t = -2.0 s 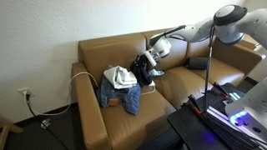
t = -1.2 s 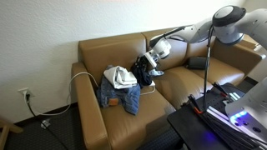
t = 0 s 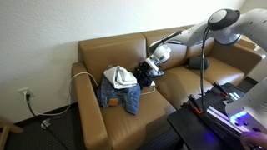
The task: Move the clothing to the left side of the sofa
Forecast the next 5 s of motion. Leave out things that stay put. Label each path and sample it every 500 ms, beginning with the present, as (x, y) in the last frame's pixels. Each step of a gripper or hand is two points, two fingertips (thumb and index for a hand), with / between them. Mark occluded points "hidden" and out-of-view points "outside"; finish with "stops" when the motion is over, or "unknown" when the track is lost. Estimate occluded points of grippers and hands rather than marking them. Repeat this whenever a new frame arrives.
dark navy garment: (142, 77) (142, 77) (142, 77) (142, 77) (142, 77) (133, 67) (129, 52) (119, 55) (110, 59) (107, 73) (106, 75)
human hand: (249, 148)/(241, 139) (227, 141)/(214, 134) (219, 141)/(204, 131) (217, 137)/(200, 123) (241, 130)/(222, 118) outside outside outside outside outside outside
gripper: (138, 73)/(137, 73) (138, 73)/(137, 73) (138, 73)/(137, 73) (138, 73)/(137, 73) (137, 72)/(137, 72) (125, 57)/(125, 57) (123, 38)/(123, 38) (103, 39)/(103, 39) (105, 53)/(104, 52) (116, 73)/(111, 71) (135, 62)/(127, 62)

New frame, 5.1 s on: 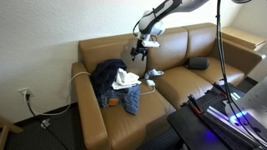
gripper: (142, 61)/(133, 61) (161, 68)/(152, 69) (163, 73)/(155, 73) (160, 73)/(152, 73) (160, 70)/(152, 69) (158, 68)/(151, 64) (156, 69)/(151, 64) (155, 70)/(149, 64) (155, 71)/(149, 66) (157, 75)/(150, 71) (158, 74)/(151, 71)

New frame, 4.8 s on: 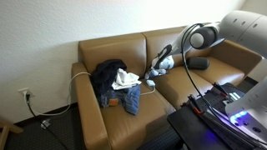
gripper: (158, 74)/(151, 71) (159, 73)/(152, 71) (158, 72)/(151, 70) (154, 73)/(149, 71) (153, 73)/(152, 73) (162, 73)/(159, 71) (166, 74)/(160, 70) (158, 75)/(152, 70) (153, 73)/(149, 69) (155, 71)/(151, 68) (168, 72)/(163, 66)

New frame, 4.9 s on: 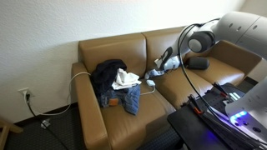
gripper: (165, 71)/(160, 65) (170, 71)/(165, 65) (172, 69)/(168, 64) (171, 61)/(167, 56) (172, 54)/(168, 47) (167, 68)/(161, 63) (164, 76)/(157, 72) (161, 76)/(155, 72) (159, 76)/(154, 71) (159, 75)/(154, 71) (157, 73)/(155, 71)

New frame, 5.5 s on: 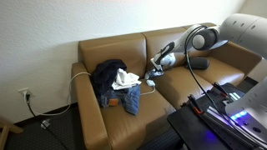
gripper: (156, 72)/(156, 72) (155, 75)/(152, 72) (157, 75)/(152, 70) (158, 75)/(152, 70) (159, 74)/(152, 70) (160, 74)/(153, 71) (162, 76)/(155, 74) (168, 77)/(160, 76) (174, 78)/(168, 76) (169, 81)/(164, 78) (162, 78)/(158, 74)

